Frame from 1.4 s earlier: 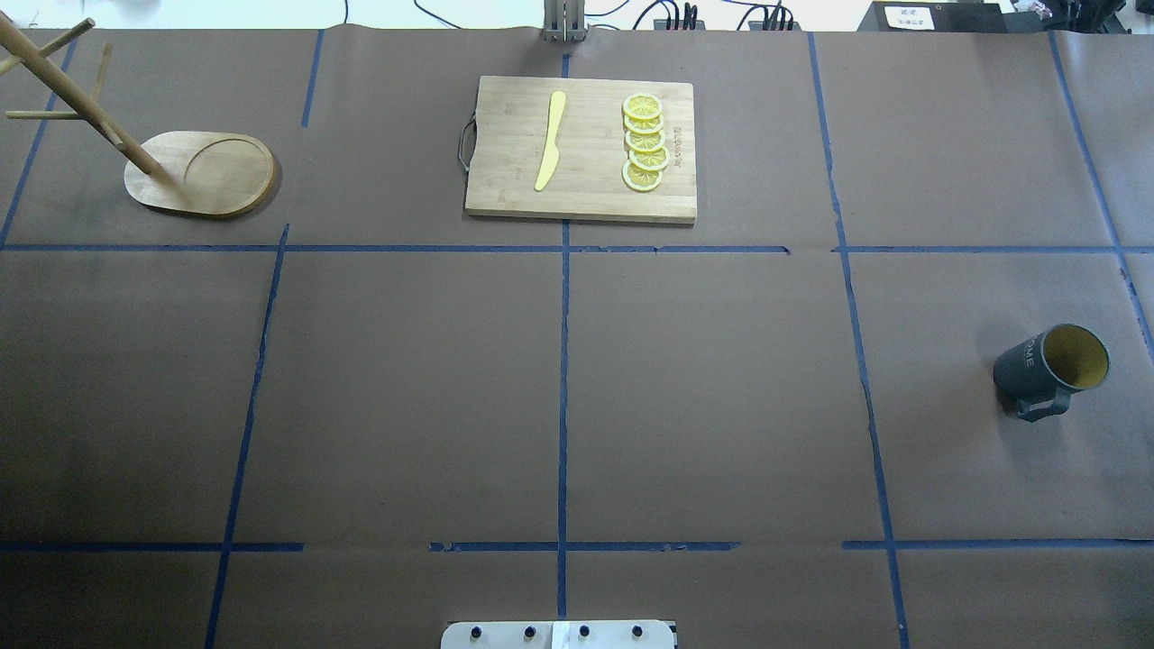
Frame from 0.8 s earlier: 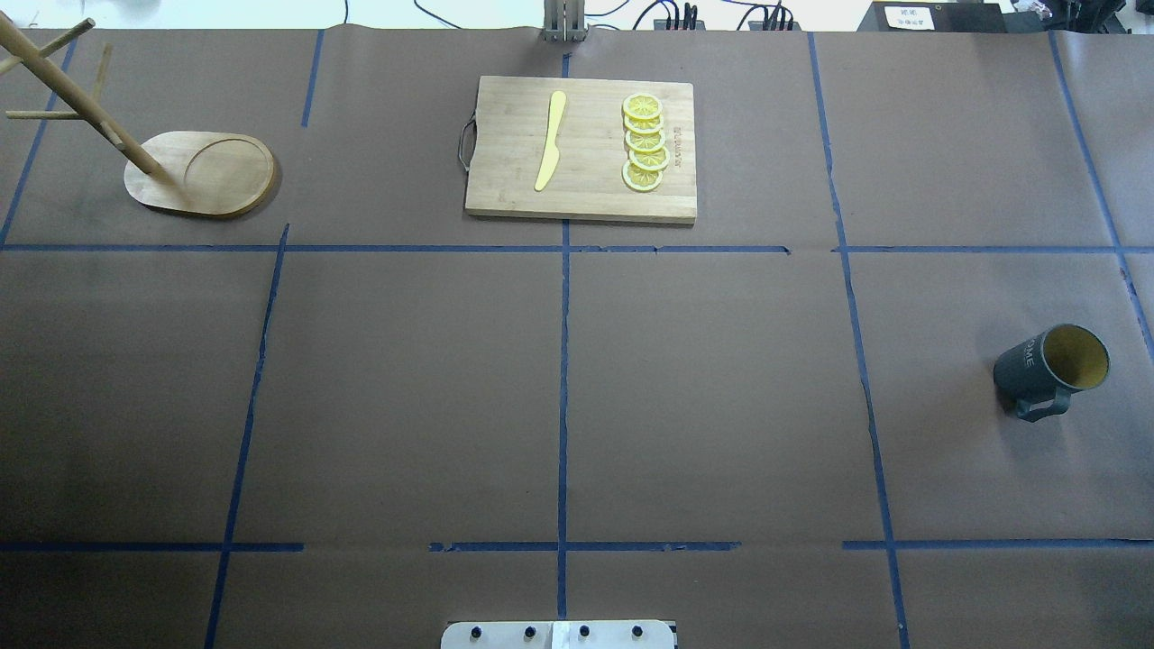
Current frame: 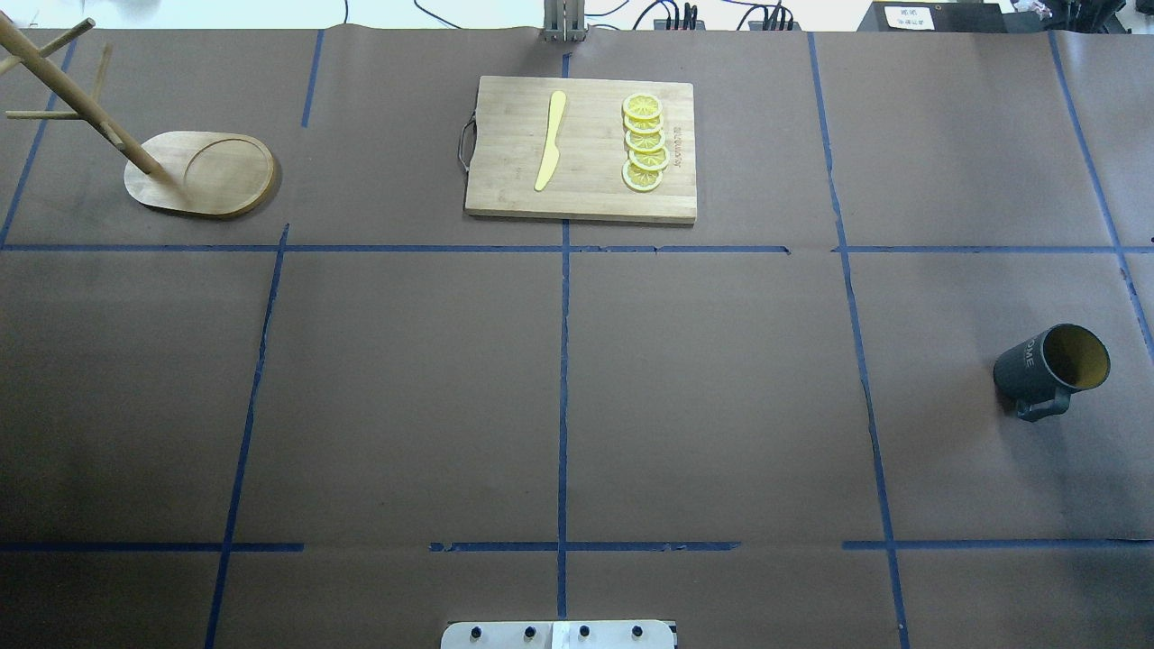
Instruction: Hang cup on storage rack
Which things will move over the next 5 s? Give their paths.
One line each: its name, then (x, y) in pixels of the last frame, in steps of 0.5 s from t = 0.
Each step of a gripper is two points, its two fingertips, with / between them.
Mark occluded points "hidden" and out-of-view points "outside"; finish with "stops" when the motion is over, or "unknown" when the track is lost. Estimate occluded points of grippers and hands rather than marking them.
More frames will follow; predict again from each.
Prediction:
dark teal cup: (1051, 371) (1051, 371) (1051, 371) (1051, 371) (1051, 371) (1046, 374) (989, 335) (909, 278) (784, 271) (680, 296) (608, 331)
robot's right gripper: outside (1085, 277)/(1143, 248) (1077, 312)/(1136, 286) (1063, 344)/(1118, 317) (1058, 369)/(1110, 343) (1057, 366)/(1077, 357) (1040, 342)/(1043, 341) (934, 282)/(937, 283) (805, 267)/(808, 267) (713, 311)/(717, 312) (630, 347)/(634, 348)

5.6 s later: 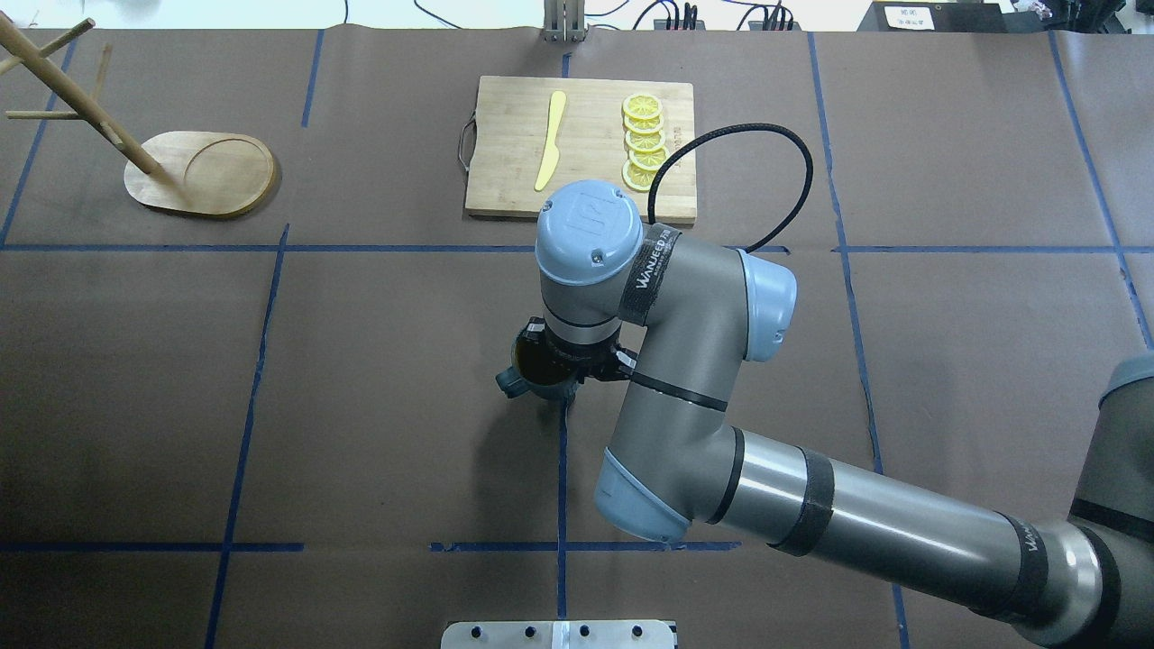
robot's left gripper: outside outside outside outside outside outside outside (68, 142)/(99, 195) (187, 171)/(211, 229) (329, 242)/(360, 299) (423, 311)/(455, 368)
robot's right gripper: (579, 373)/(582, 374) (559, 363)/(587, 373) (574, 295)/(649, 313) (766, 185)/(846, 186) (981, 144)/(1056, 132) outside outside outside stops

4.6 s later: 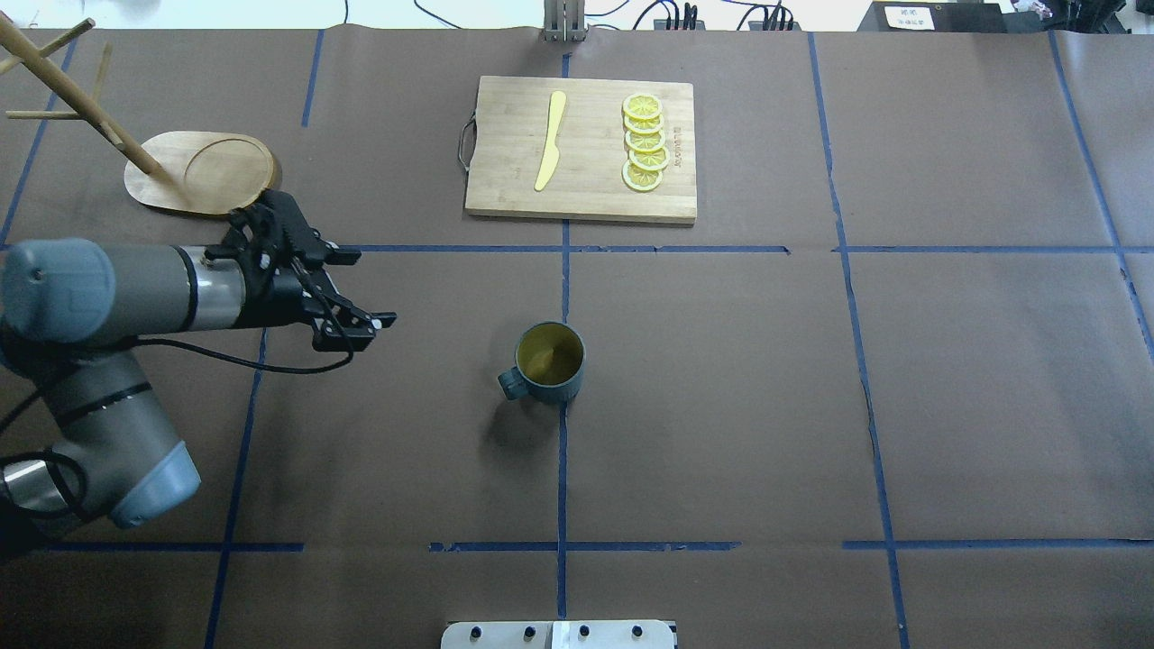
dark teal cup: (546, 362) (546, 362) (546, 362) (546, 362) (551, 361) (560, 349) (544, 299) (498, 203) (452, 106) (394, 45) (309, 11)
robot's left gripper: (355, 259)/(386, 316) (440, 324)/(473, 381) (490, 345)/(521, 403) (505, 350)/(534, 403) (518, 364)/(534, 393) (527, 374)/(534, 387) (528, 338)/(537, 348) (497, 245)/(508, 247) (446, 149)/(453, 138) (400, 77)/(398, 58) (300, 3)/outside

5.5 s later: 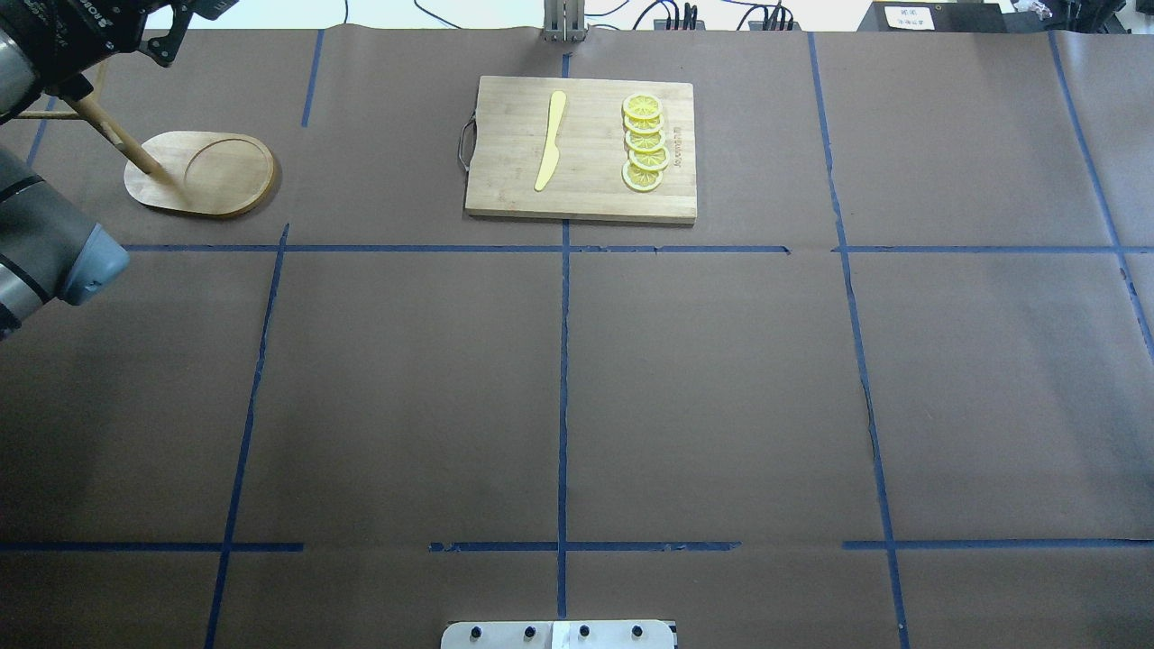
dark teal cup: (204, 4) (175, 10) (137, 22) (114, 30) (100, 38) (97, 45) stops
robot's left gripper: outside outside (118, 11)/outside (101, 25)/(84, 8) (83, 48)/(67, 31) (80, 60)/(64, 44) (93, 78)/(44, 29) (76, 84)/(0, 11) (25, 115)/outside outside outside

